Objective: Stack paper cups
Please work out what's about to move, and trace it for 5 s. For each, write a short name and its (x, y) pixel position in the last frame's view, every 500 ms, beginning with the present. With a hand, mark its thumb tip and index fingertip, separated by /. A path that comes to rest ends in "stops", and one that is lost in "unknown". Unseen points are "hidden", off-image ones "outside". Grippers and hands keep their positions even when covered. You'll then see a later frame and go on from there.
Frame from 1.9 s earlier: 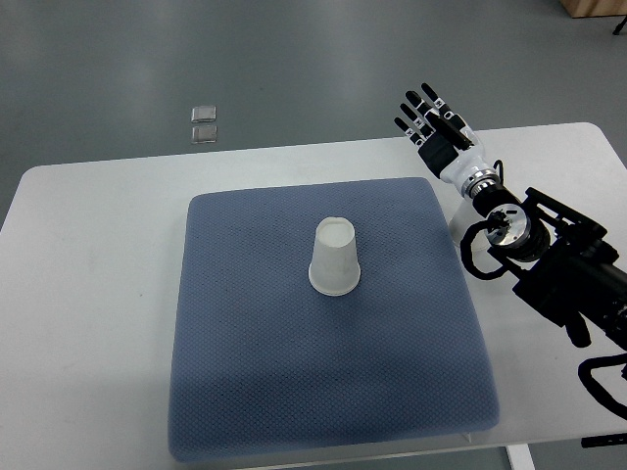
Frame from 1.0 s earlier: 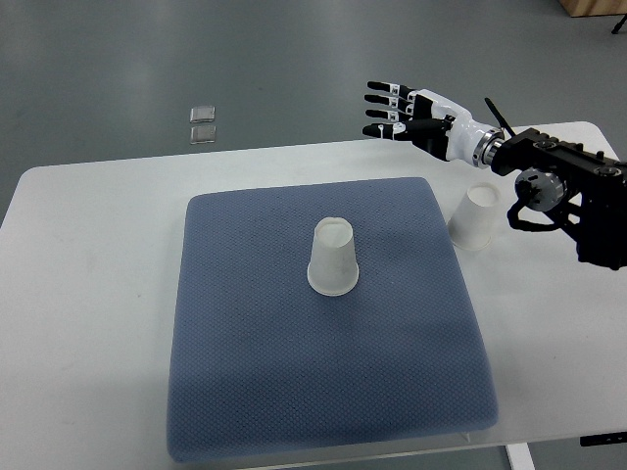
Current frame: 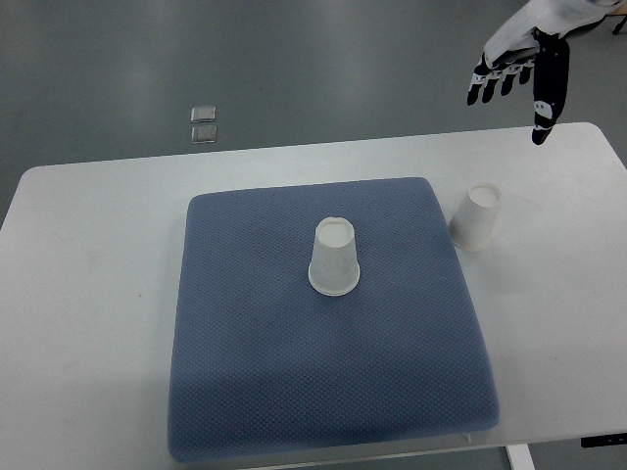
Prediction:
white paper cup: (476, 217) (476, 217) (476, 217) (476, 217) (476, 217) (476, 217) (476, 217) (475, 213) (491, 143) (506, 61) (376, 90)
black and white robot hand: (538, 142)/(469, 103) (535, 145)/(474, 102) (510, 195)/(477, 148) (497, 214)/(471, 168) (496, 215)/(472, 174) (495, 217)/(474, 180) (485, 222)/(466, 190) (479, 215)/(465, 188) (497, 141)/(478, 114) (518, 54)/(485, 30) (386, 84)/(354, 54)

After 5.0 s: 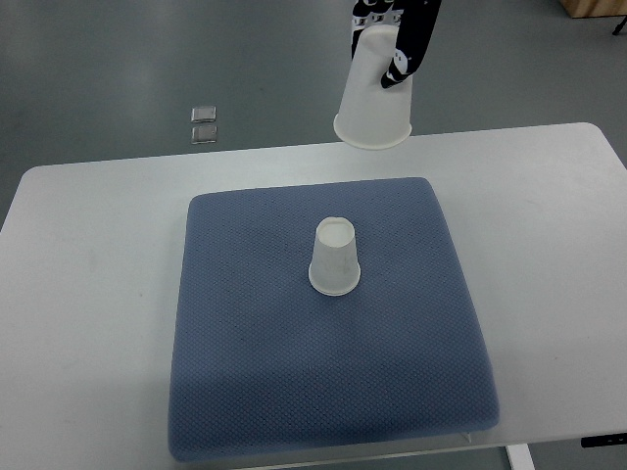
white paper cup: (375, 90) (337, 141) (326, 178) (332, 197) (337, 205) (338, 211) (340, 220) (342, 226) (341, 231) (338, 241) (335, 252)
black and white robot hand: (385, 84)/(354, 54) (343, 137)/(313, 107) (331, 175)/(302, 146) (338, 195)/(311, 168) (343, 204)/(317, 177) (345, 209)/(320, 182) (347, 218)/(323, 191) (349, 225)/(326, 198) (346, 225)/(323, 193) (338, 221)/(313, 178) (330, 216)/(304, 163)

